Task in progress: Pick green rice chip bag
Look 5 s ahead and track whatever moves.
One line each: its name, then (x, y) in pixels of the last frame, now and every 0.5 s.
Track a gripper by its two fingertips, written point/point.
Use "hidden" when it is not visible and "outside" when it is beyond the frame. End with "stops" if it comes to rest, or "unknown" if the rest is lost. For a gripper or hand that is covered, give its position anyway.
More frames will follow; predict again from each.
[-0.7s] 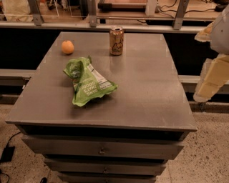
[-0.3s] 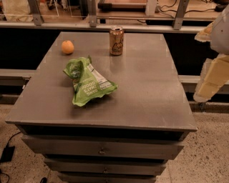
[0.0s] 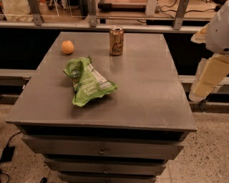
green rice chip bag: (88, 81) (88, 81) (88, 81) (88, 81) (88, 81) (89, 82) (90, 82) (90, 83) (89, 83) (96, 68) (103, 45)
robot gripper: (194, 99)/(192, 39) (154, 87)/(162, 39) (121, 80)/(136, 43) (96, 79)/(117, 48) (82, 84)/(111, 50) (79, 88)/(103, 59) (82, 90)/(99, 67) (82, 91)/(97, 72) (81, 91)/(93, 76) (91, 76)/(100, 64) (100, 54)/(107, 45)

